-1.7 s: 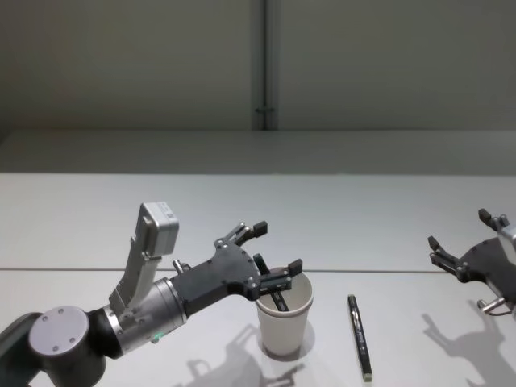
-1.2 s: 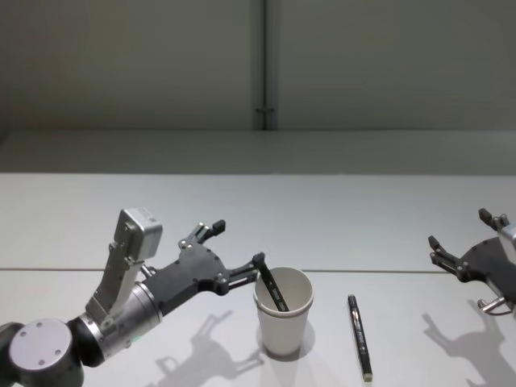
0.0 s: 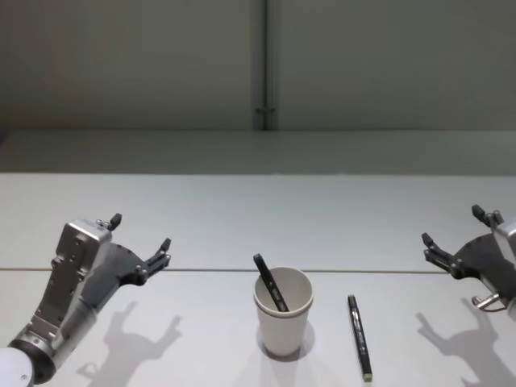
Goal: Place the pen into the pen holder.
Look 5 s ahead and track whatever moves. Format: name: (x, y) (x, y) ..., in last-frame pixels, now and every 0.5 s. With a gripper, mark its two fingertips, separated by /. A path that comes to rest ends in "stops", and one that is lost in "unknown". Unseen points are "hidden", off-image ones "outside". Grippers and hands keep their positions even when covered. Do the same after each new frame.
robot's right gripper: (439, 223)/(486, 196) (438, 222)/(486, 195) (439, 226)/(486, 198) (444, 245)/(491, 217) (441, 260)/(486, 231) (422, 271)/(465, 243) (413, 281)/(456, 256) (399, 289)/(442, 269) (390, 300)/(434, 282) (381, 313)/(425, 296) (373, 325)/(416, 308)

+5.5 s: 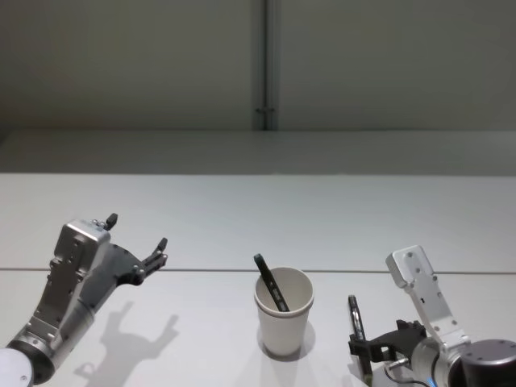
robot's right gripper: (365, 326)/(408, 310) (358, 327)/(402, 313) (356, 328)/(399, 314) (352, 328)/(395, 313) (350, 330)/(392, 315) (351, 331)/(393, 316) (352, 331)/(391, 317) (354, 331)/(388, 318) (358, 330)/(389, 319) (369, 325)/(385, 320) (372, 323)/(380, 321)

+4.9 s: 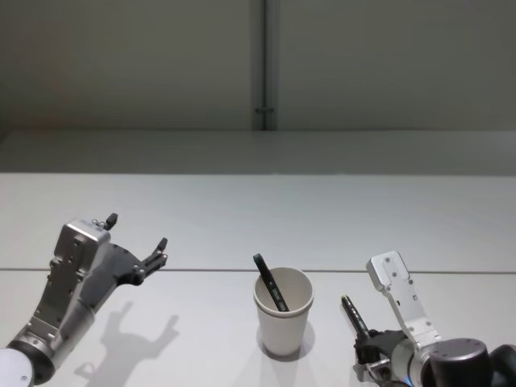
black pen with light green ends: (364, 335) (358, 313) (339, 286) (319, 260) (300, 233) (283, 235) (276, 237) (276, 242) (275, 269) (276, 288) (275, 290)
robot's right gripper: (372, 324)/(380, 321) (368, 308)/(376, 305) (358, 268)/(366, 264) (334, 237)/(343, 233) (315, 228)/(324, 223) (293, 229)/(301, 224) (288, 232)/(296, 227) (288, 237)/(296, 231) (286, 239)/(295, 232) (276, 244)/(304, 224) (279, 246)/(322, 218)

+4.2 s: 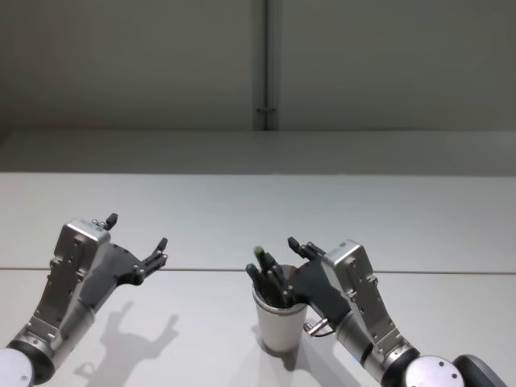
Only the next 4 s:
robot's right gripper: (282, 240)/(298, 229) (273, 246)/(307, 222) (292, 241)/(335, 217) (339, 221)/(385, 203) (352, 218)/(398, 200) (378, 219)/(425, 199) (405, 220)/(452, 197) (431, 224)/(479, 198) unknown

